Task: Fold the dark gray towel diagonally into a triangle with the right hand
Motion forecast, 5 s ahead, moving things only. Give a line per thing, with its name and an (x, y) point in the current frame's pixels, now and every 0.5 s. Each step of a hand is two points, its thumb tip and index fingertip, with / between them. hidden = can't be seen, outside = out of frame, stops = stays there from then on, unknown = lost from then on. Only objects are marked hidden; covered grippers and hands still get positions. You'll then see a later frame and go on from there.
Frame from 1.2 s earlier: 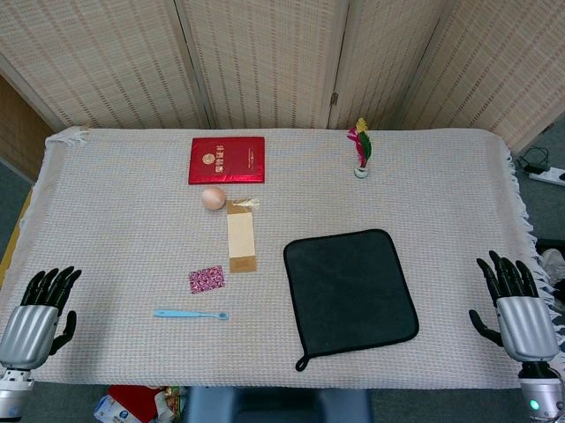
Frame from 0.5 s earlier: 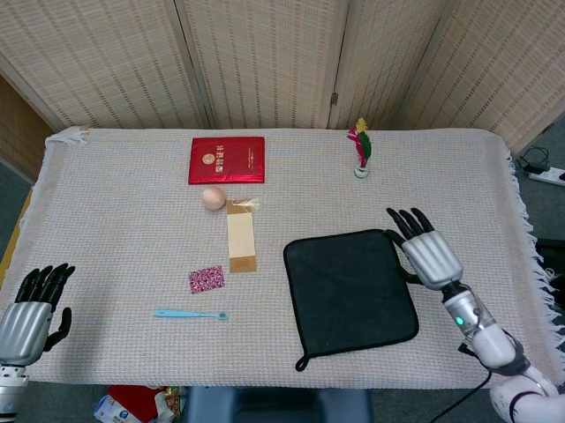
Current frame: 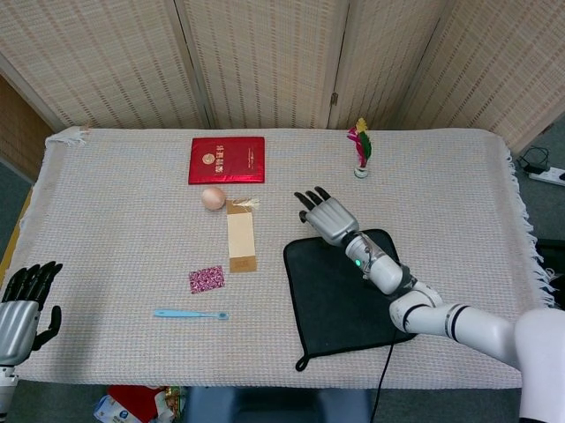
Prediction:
dark gray towel with yellow underside: (350, 293) (350, 293) (350, 293) (350, 293) (351, 293) (355, 297) (362, 303) (368, 307) (371, 307) stops
left robot hand: (56, 306)/(63, 264) (52, 304)/(56, 262) (49, 302)/(53, 260) (49, 301)/(53, 260) (49, 301)/(54, 260) (54, 303)/(59, 261) (63, 305)/(70, 264) (70, 307)/(77, 267) stops
right robot hand: (303, 221)/(295, 193) (290, 234)/(278, 205) (284, 240)/(271, 211) (290, 244)/(273, 214) (293, 246)/(276, 217) (320, 263)/(301, 232) (370, 298)/(348, 265) (397, 321)/(375, 287) (409, 324)/(386, 287) (415, 329)/(388, 289) (419, 337)/(388, 298)

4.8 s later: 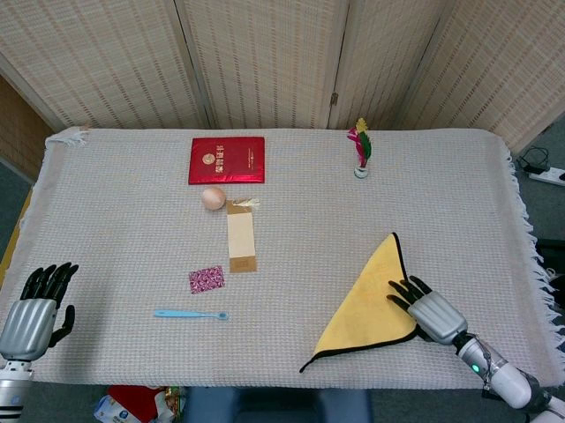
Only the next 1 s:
right robot hand: (418, 332)/(387, 296) (422, 343)/(390, 301) (462, 318)/(457, 266)

